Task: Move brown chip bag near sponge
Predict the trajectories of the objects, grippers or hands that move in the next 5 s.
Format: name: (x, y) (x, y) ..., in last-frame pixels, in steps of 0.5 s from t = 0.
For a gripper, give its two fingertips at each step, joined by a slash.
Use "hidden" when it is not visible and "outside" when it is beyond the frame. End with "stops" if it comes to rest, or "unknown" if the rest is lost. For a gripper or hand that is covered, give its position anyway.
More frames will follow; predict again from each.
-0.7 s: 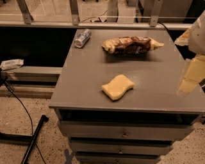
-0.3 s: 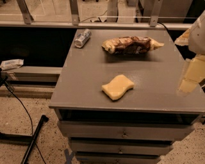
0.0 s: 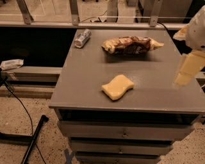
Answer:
brown chip bag: (131, 45) (132, 45) (132, 45) (132, 45) (132, 45) (132, 45) (132, 43) (131, 42) (127, 49) (122, 59) (123, 66)
robot gripper with yellow fingers: (177, 87)/(174, 37) (156, 67)/(157, 21) (142, 57)/(144, 17) (133, 54)/(136, 21) (132, 51)/(134, 33) (132, 47)/(133, 40) (132, 43)/(133, 37) (131, 39)/(132, 34) (127, 45)/(128, 40) (123, 54)/(124, 49) (123, 67)/(125, 49)

